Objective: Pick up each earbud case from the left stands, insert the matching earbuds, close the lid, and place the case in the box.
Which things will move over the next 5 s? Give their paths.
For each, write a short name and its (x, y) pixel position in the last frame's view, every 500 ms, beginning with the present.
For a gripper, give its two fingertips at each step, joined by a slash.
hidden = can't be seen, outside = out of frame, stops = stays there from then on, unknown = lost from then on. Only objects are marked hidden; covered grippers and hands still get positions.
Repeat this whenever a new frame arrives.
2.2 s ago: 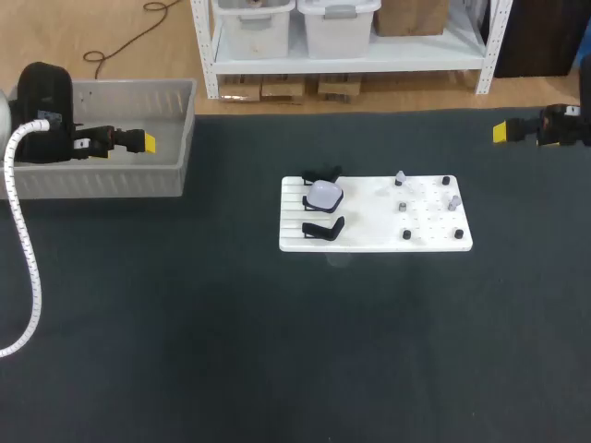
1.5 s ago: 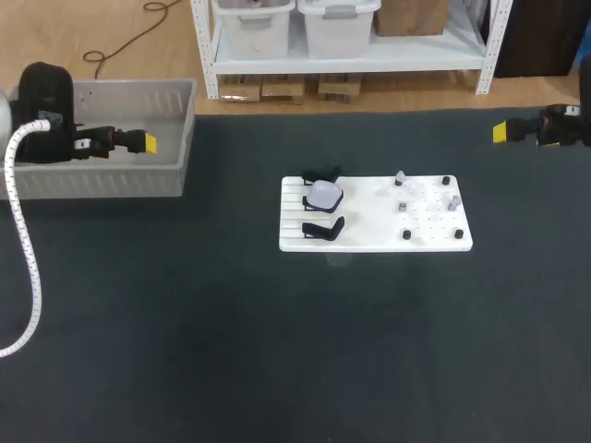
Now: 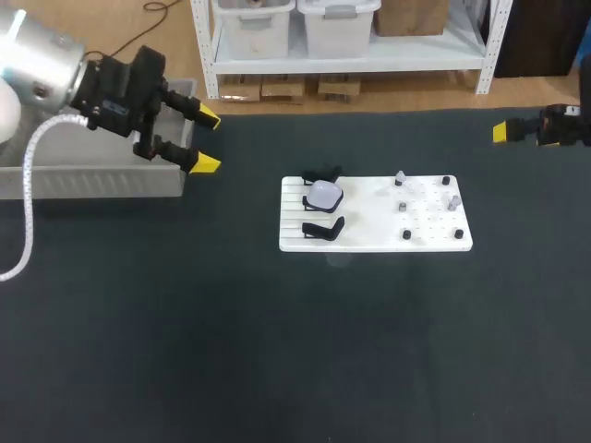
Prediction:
robot's left gripper: (216, 124)/(215, 164) (219, 123)/(215, 161) (247, 142)/(240, 181) (278, 158)/(271, 194) (289, 164)/(283, 199) (302, 175)/(296, 210) (311, 178)/(306, 209) (315, 185)/(313, 208) (318, 185)/(317, 206) stops

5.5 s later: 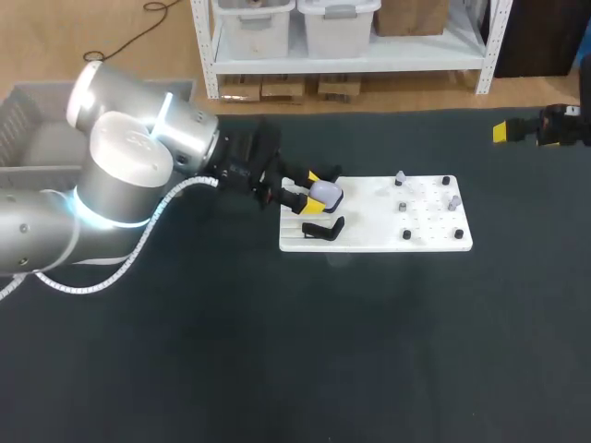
lavender earbud case: (325, 195) (324, 177) (323, 159) (319, 147) (312, 144) (313, 144) (320, 150) stops
robot's left gripper: (323, 190)/(322, 207) (323, 194)/(322, 203) (323, 166)/(322, 177) (320, 143)/(320, 154) (314, 143)/(313, 153) (314, 143)/(313, 154) (323, 149)/(322, 160) stops
robot's right gripper: (497, 137)/(537, 140) (497, 137)/(537, 140) (497, 137)/(537, 140) (497, 137)/(537, 140) (497, 137)/(537, 140) (494, 133)/(535, 134) (463, 142)/(502, 133) (414, 164)/(454, 149) (361, 170)/(403, 153) (333, 172)/(374, 157) (324, 170)/(364, 157)

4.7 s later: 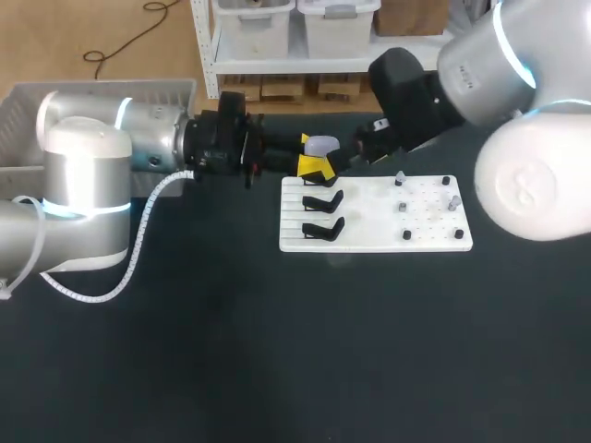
robot's right gripper: (327, 173)/(367, 159) (325, 169)/(365, 156) (326, 162)/(366, 149) (328, 160)/(369, 148) (334, 136)/(376, 125) (381, 136)/(427, 117) (428, 176)/(480, 156) (432, 188)/(485, 168) (432, 188)/(484, 168) (443, 193)/(495, 174) (445, 208)/(494, 186)

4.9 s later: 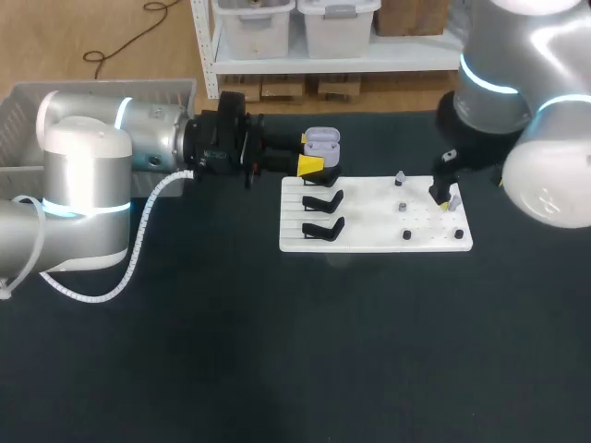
lavender earbud: (454, 201) (454, 201) (454, 201) (454, 201) (454, 201) (455, 201) (458, 201) (458, 174) (434, 144) (424, 140) (415, 132)
robot's right gripper: (446, 205)/(495, 183) (446, 205)/(485, 187) (448, 204)/(469, 194) (449, 206)/(468, 195) (451, 207)/(466, 198) (454, 206)/(466, 200) (455, 204)/(464, 200) (454, 180)/(464, 175) (430, 147)/(441, 143) (421, 143)/(432, 138) (413, 132)/(425, 129)

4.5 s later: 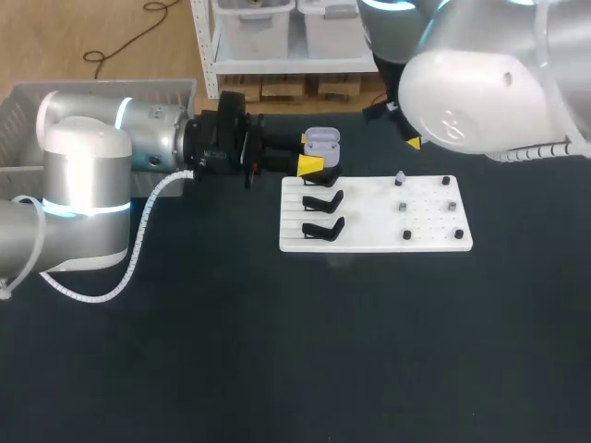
lavender earbud case: (321, 148) (321, 148) (327, 154) (334, 155) (340, 156) stops
lavender earbud: (424, 140) (415, 132) (407, 130) (396, 129) (382, 128) (369, 127) (361, 129) (359, 139) (356, 145) (353, 142) (350, 145)
robot's left gripper: (323, 150)/(322, 161) (323, 150)/(322, 161) (328, 156)/(327, 167) (339, 154)/(338, 165) stops
robot's right gripper: (421, 143)/(432, 138) (413, 132)/(425, 129) (407, 133)/(419, 132) (399, 133)/(410, 132) (383, 131)/(394, 132) (371, 128)/(382, 128) (358, 133)/(368, 133) (354, 146)/(364, 145) (358, 146)/(366, 147) (356, 145)/(365, 146) (352, 147)/(361, 148)

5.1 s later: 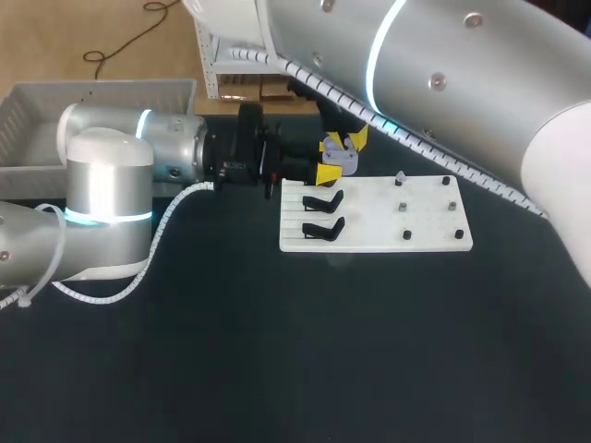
robot's right gripper: (351, 148)/(360, 149) (350, 150)/(359, 150) (352, 152)/(360, 152) (342, 150)/(370, 152) (324, 129)/(374, 137) (336, 103)/(396, 109) (378, 76)/(444, 74) (417, 90)/(479, 98) (415, 102)/(467, 122) (418, 103)/(468, 127) (413, 114)/(465, 132)

